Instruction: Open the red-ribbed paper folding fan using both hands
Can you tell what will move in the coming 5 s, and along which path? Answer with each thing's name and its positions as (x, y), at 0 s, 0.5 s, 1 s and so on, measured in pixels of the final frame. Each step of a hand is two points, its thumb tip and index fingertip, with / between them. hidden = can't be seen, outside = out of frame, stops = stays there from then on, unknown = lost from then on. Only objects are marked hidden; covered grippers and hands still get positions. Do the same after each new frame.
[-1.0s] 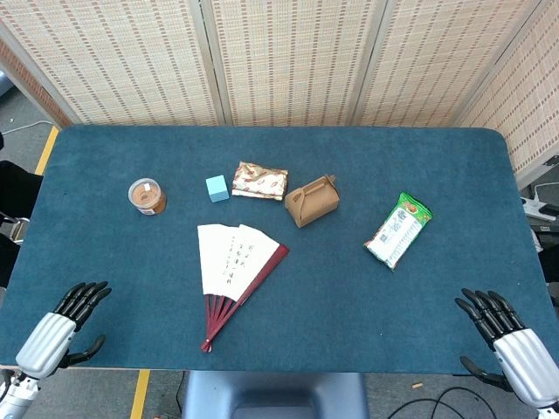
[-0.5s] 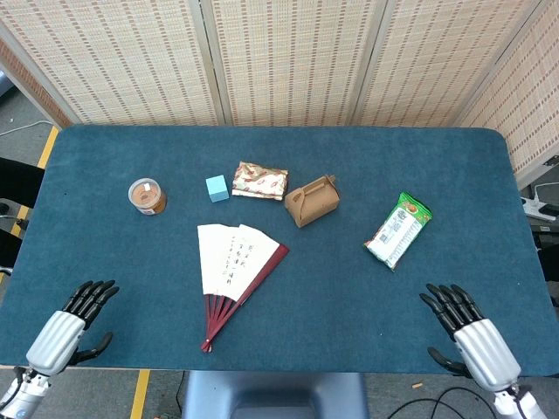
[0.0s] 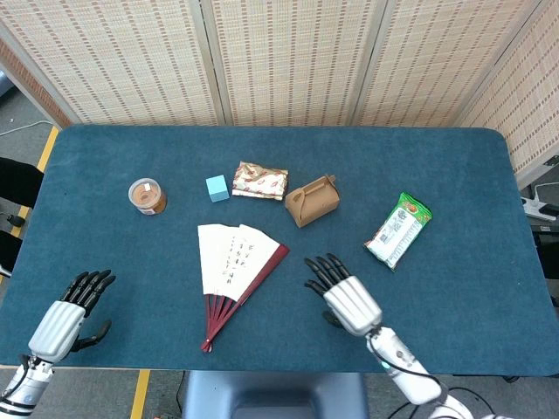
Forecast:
red-ribbed paper folding fan: (234, 268) (234, 268) (234, 268) (232, 265) (229, 261) (219, 259) (215, 253) (213, 257) (207, 264) (230, 249) (253, 223)
left robot hand: (109, 321)/(114, 277) (101, 312)/(107, 271) (98, 311)/(103, 268) (95, 309)/(99, 267) (98, 311)/(103, 271) (128, 307)/(132, 270) (171, 281)/(165, 233) (188, 273)/(182, 228) (190, 274)/(188, 251) (164, 276)/(171, 252) (159, 271)/(162, 255)
right robot hand: (324, 313)/(305, 284) (265, 299)/(248, 273) (254, 295)/(243, 272) (244, 294)/(231, 271) (240, 290)/(227, 268) (227, 281)/(220, 268) (223, 269)/(220, 258) (218, 272)/(215, 259) (213, 272)/(211, 260) (236, 263)/(232, 250) (277, 268)/(273, 256)

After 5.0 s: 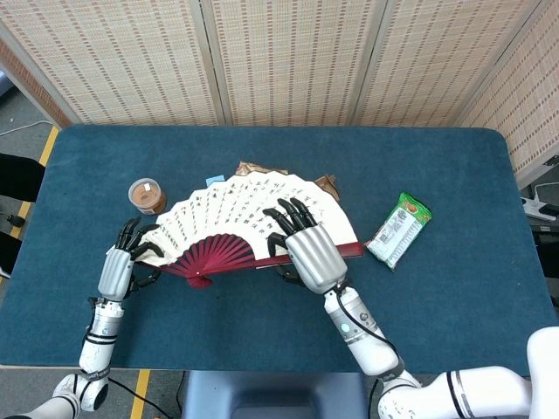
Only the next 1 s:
red-ribbed paper folding fan: (253, 223) (250, 264) (279, 271)
left robot hand: (159, 271)/(162, 255) (148, 278)/(155, 258) (145, 290)/(153, 253)
right robot hand: (277, 268)/(273, 256) (307, 297)/(303, 285) (333, 317)/(309, 274)

